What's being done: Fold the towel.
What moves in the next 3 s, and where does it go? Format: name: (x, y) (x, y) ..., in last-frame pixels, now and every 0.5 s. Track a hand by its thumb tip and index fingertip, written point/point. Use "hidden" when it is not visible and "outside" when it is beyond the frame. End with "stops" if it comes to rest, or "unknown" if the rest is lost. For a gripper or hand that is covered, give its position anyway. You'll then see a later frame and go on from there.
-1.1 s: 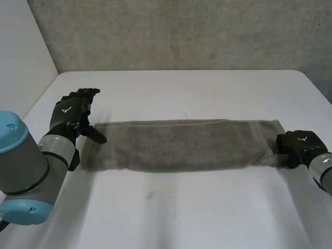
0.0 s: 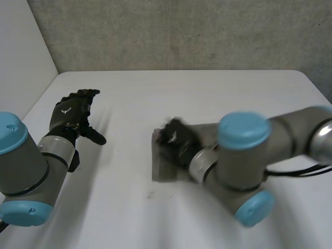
gray towel: (206, 155) (206, 155) (198, 156) (186, 158) (181, 159) stops
left robot hand: (104, 142)/(99, 92) (106, 144)/(100, 94) (107, 146)/(102, 95) (108, 147)/(103, 96) (131, 157)/(130, 108) (155, 161)/(157, 113) (118, 118)/(115, 60)
right robot hand: (163, 154)/(158, 141) (220, 160)/(203, 126) (214, 168)/(194, 135) (165, 178)/(149, 162) (174, 171)/(159, 147) (218, 150)/(204, 104) (250, 115)/(241, 62)

